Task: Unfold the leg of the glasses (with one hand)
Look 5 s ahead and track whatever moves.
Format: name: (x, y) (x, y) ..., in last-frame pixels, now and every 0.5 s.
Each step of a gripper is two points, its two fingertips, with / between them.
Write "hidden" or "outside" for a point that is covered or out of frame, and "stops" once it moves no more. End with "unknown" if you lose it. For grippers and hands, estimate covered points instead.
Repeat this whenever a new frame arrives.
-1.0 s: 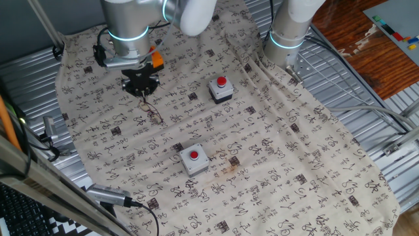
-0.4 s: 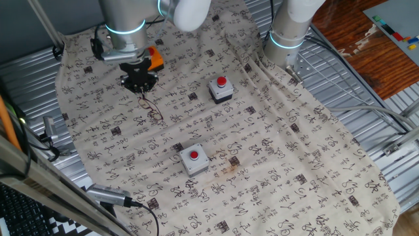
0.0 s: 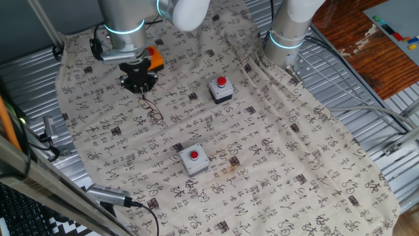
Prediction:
gripper: (144, 97)/(144, 97) (147, 96)/(143, 96) (152, 92)/(141, 94) (150, 98)/(144, 99) (140, 111)/(140, 111) (143, 110)/(143, 110) (144, 108)/(144, 108) (143, 103)/(143, 103) (142, 98)/(142, 98) (145, 95)/(145, 95) (144, 93)/(144, 93)

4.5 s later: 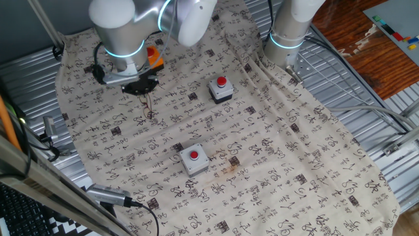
gripper: (145, 95)/(145, 95) (144, 93)/(144, 93) (144, 88)/(144, 88) (144, 87)/(144, 87) (143, 87)/(143, 87) (142, 87)/(142, 87) (144, 90)/(144, 90) (146, 98)/(146, 98) (150, 101)/(150, 101) (150, 101)/(150, 101) (138, 104)/(138, 104)

